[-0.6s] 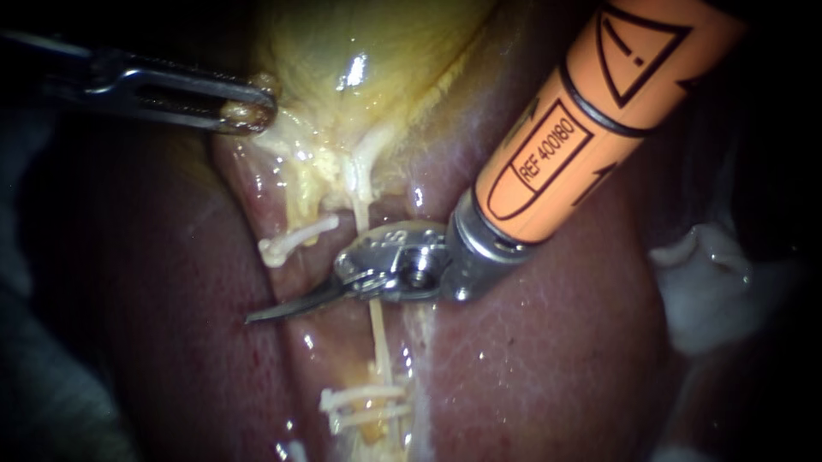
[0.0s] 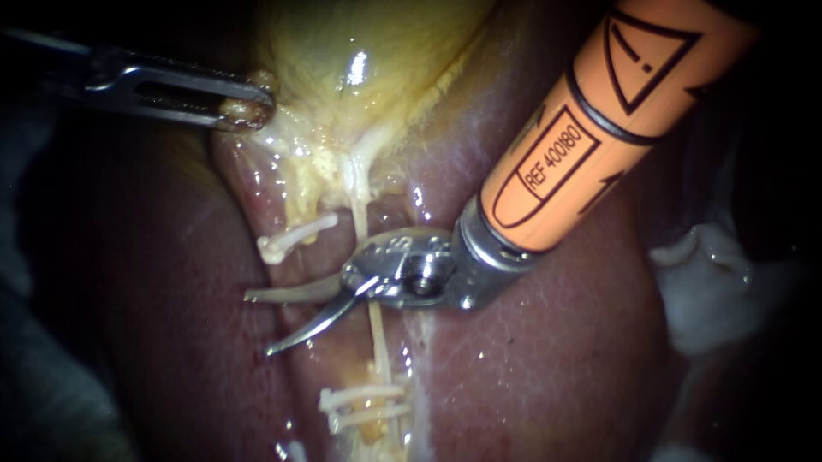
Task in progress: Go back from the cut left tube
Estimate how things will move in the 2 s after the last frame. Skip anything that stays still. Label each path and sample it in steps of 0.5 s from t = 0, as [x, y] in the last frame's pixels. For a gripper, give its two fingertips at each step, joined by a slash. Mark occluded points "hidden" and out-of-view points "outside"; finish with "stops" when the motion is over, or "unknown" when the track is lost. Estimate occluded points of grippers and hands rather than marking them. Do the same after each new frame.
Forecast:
yellow-green gallbladder: [360, 74] [360, 74] [360, 74] [365, 78] [385, 92]
left gripper: [271, 83]/[268, 113] [270, 81]/[268, 111] [270, 80]/[268, 110] [286, 90]/[283, 119] [342, 119]/[335, 149]
right gripper: [245, 296]/[267, 353] [354, 272]/[370, 347] [457, 248]/[467, 336] [517, 228]/[526, 317] [518, 230]/[527, 318]

